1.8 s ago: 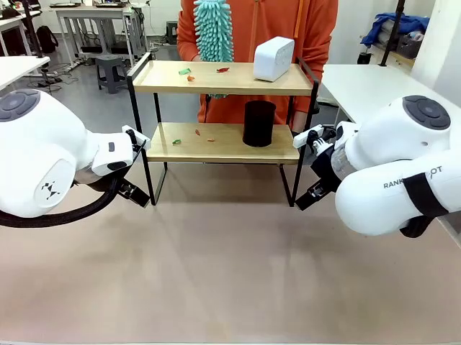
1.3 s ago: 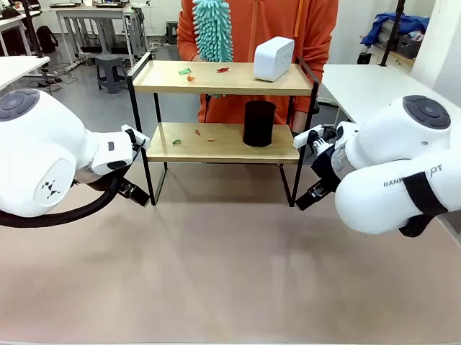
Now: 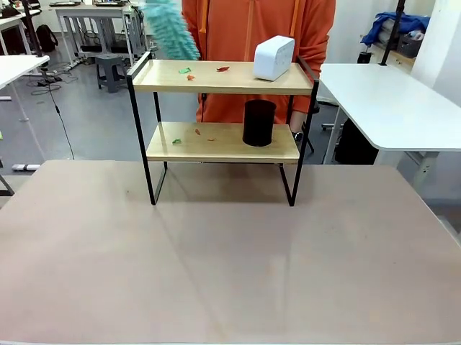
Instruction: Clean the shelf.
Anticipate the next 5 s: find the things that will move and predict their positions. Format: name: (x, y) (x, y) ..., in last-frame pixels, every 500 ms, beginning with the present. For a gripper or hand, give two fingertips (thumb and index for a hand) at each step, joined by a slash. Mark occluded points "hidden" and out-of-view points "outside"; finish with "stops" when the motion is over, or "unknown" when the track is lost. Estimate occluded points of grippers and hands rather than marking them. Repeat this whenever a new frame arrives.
teal microfiber duster: (167, 23) (104, 59) (101, 85) (97, 79) (95, 79) (96, 79) (98, 76) (90, 64) (50, 87) (18, 140) (18, 145)
hand on the left: (189, 58)/(186, 66) (144, 53)/(139, 62) (127, 58)/(123, 68) (126, 55)/(120, 65) (125, 55)/(119, 65) (124, 55)/(119, 65) (119, 49)/(115, 60) (137, 79)/(135, 90) (174, 138)/(171, 148) (171, 139)/(168, 150) (171, 137)/(167, 147)
hand on the right: (290, 137)/(292, 146) (287, 136)/(289, 146) (286, 135)/(288, 145) (285, 135)/(287, 145) (285, 135)/(287, 145) (285, 135)/(287, 145) (285, 135)/(287, 145) (281, 135)/(283, 145) (274, 136)/(277, 146) (265, 123)/(274, 131) (238, 107)/(277, 115)
robot's left gripper: (2, 140)/(3, 165) outside outside (44, 68)/(52, 103) (66, 69)/(76, 105) (72, 83)/(76, 95) (75, 87)/(77, 94) (73, 87)/(74, 92) outside outside outside

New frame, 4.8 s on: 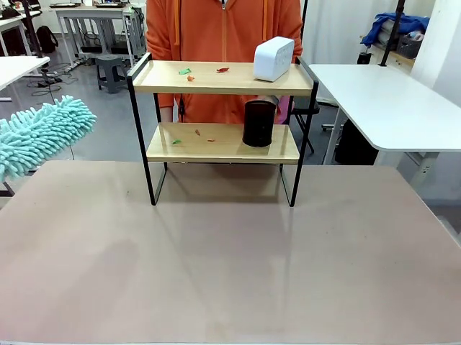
teal microfiber duster: (18, 146) (18, 145) (22, 153) (17, 187) (32, 211) (79, 193) (107, 172) (116, 160) (126, 147) (135, 134) (150, 139)
black cylindrical cup: (259, 124) (256, 115) (253, 62) (258, 31) (259, 32) (254, 27) (256, 23) (264, 22) (272, 20) stops
hand on the left: (171, 138)/(167, 149) (173, 136)/(170, 147) (177, 138)/(173, 148) (183, 139)/(179, 149) (185, 139)/(181, 149) (181, 138)/(177, 148) (183, 136)/(180, 147) (191, 135)/(187, 146) (198, 134)/(194, 144) stops
hand on the right: (254, 101)/(272, 106) (242, 105)/(269, 110) (247, 57)/(263, 57) (253, 25)/(267, 24) (256, 25)/(269, 25) (251, 21)/(263, 20) (254, 17)/(265, 16) (262, 17)/(273, 15) (271, 16)/(281, 14) (269, 17)/(279, 14) (267, 17)/(277, 14)
robot's left gripper: outside outside outside outside outside (0, 217)/(2, 216) (2, 218)/(3, 217) (65, 196)/(64, 196) (88, 179)/(85, 180) (113, 166)/(109, 167) (131, 172)/(126, 172)

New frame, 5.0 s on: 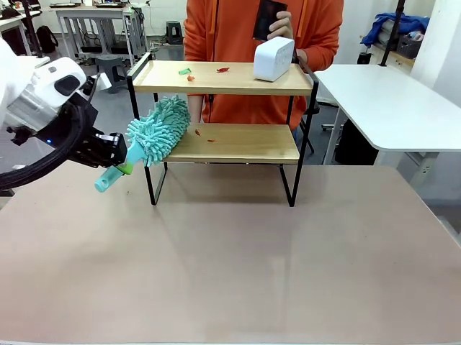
teal microfiber duster: (150, 139) (161, 146) (174, 172) (188, 205) (155, 180) (58, 84) (16, 65) (30, 113) (25, 110) (26, 111) (25, 104)
black cylindrical cup: (269, 21) (268, 21) (269, 21) (270, 21) (269, 21) (269, 20) (264, 43) (256, 82) (263, 118) stops
small orange scrap: (197, 132) (202, 133) (237, 178) (277, 234) (285, 245) stops
thin red scrap: (211, 140) (211, 140) hidden hidden (259, 228) stops
hand on the right: (267, 17)/(277, 14) (266, 17)/(275, 14) (267, 17)/(276, 15) (268, 17)/(277, 16) (267, 17)/(276, 15) (266, 16)/(275, 14) (261, 39)/(271, 38) (252, 78)/(265, 80) (255, 99)/(278, 102) (281, 52)/(290, 54) (265, 35)/(275, 40)
robot's left gripper: (131, 172)/(126, 172) (142, 177)/(137, 178) (148, 191)/(144, 190) (113, 230)/(114, 228) (59, 220)/(64, 219) outside outside outside outside stops

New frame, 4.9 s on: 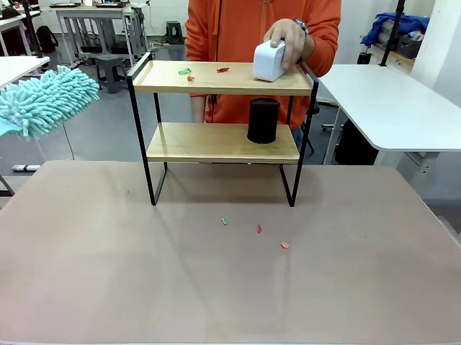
teal microfiber duster: (26, 111) (21, 72) (42, 47) (102, 44) (142, 55) (160, 67) (179, 79) (172, 106) (152, 113) (80, 58) (15, 69)
white rounded box: (272, 59) (280, 27) (278, 7) (263, 8) (255, 5) (262, 1) (275, 1) (282, 1) (287, 1) stops
wide green scrap: (184, 71) (184, 71) (184, 71) (184, 71) (184, 71) (200, 73) (227, 91) (242, 159) (254, 213) stops
crumpled orange scrap: (190, 78) (190, 78) (190, 78) (190, 78) (190, 78) (198, 80) (214, 98) (212, 168) (211, 224) stops
wide red scrap: (223, 70) (223, 70) (223, 70) (223, 70) (223, 70) (225, 70) (231, 88) (248, 172) (261, 240) stops
hand on the left: (203, 133)/(200, 144) (205, 133)/(202, 144) (203, 134)/(199, 146) (194, 138)/(190, 148) (188, 139)/(184, 149) (191, 137)/(188, 147) (199, 135)/(195, 146) outside outside (211, 134)/(208, 145) (210, 134)/(206, 145)
hand on the right: (264, 40)/(274, 45) (269, 19)/(279, 17) (271, 8)/(275, 1) (267, 11)/(259, 3) (265, 9)/(251, 0) (272, 2)/(258, 0) (285, 1)/(271, 0) (292, 1)/(278, 0) (298, 1)/(284, 0) stops
robot's left gripper: outside outside outside (105, 33)/(100, 38) (125, 76)/(120, 79) (140, 89)/(135, 90) (158, 105)/(154, 106) (99, 137)/(99, 138) (69, 130)/(71, 131) outside outside

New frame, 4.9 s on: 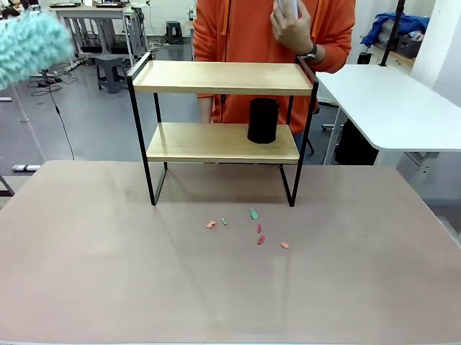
teal microfiber duster: (9, 58) (42, 115) (23, 108) (23, 107) (17, 86) (11, 22) (43, 77) (94, 114) (133, 167) (155, 169) (162, 166)
white rounded box: (287, 1) hidden (273, 13) (272, 42) (271, 60) stops
hand on the left: (210, 134)/(207, 145) (208, 134)/(205, 145) (207, 134)/(203, 145) (207, 134)/(203, 145) (207, 134)/(203, 145) (207, 134)/(204, 146) (210, 134)/(206, 146) outside (219, 134)/(215, 146) (202, 136)/(199, 146) (189, 137)/(186, 148)
hand on the right: (298, 1)/(285, 0) (303, 0)/(283, 0) (276, 2)/(272, 7) (270, 9)/(283, 7) (298, 29)/(309, 32) (303, 152)/(305, 162) (297, 149)/(300, 161) (303, 154)/(306, 164) (306, 155)/(309, 165) (295, 143)/(298, 154) (290, 138)/(292, 149)
robot's left gripper: outside (23, 132)/(22, 136) outside outside outside outside outside outside outside/(3, 179) (8, 172)/(16, 175) (19, 169)/(27, 172)
robot's right gripper: outside outside outside outside outside outside (455, 106)/outside (410, 124)/(442, 90) (309, 142)/(323, 118) (261, 165)/(267, 147) (255, 177)/(262, 159)

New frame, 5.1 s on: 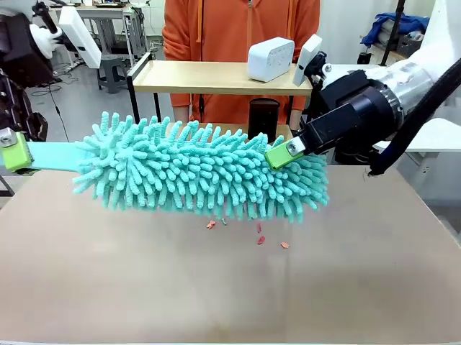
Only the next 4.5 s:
teal microfiber duster: (163, 166) (161, 166) (167, 164) (173, 161) (209, 140) (346, 52) (450, 58) (426, 149) (422, 157) (423, 152)
hand on the left: (187, 137)/(184, 148) (195, 137)/(192, 147) (202, 137)/(198, 148) (208, 137)/(204, 148) stops
hand on the right: (290, 138)/(292, 149) (293, 149)/(295, 160) (300, 151)/(302, 162) (306, 153)/(309, 164) (309, 156)/(312, 167) (304, 162)/(308, 172) (303, 162)/(307, 172) (308, 149)/(303, 162) (382, 135)/(360, 146) (385, 131)/(372, 137)
robot's left gripper: (19, 168)/(27, 172) (18, 167)/(26, 171) (13, 164)/(30, 172) (3, 150)/(40, 169) outside/(19, 108) outside (35, 39)/(49, 83) (15, 32)/(34, 78) stops
robot's right gripper: (254, 178)/(260, 162) (254, 186)/(260, 176) (256, 189)/(258, 186) (260, 188)/(262, 185) (291, 176)/(295, 172) (417, 96)/(426, 89) outside outside (456, 176)/(459, 169) (457, 174)/(460, 167)

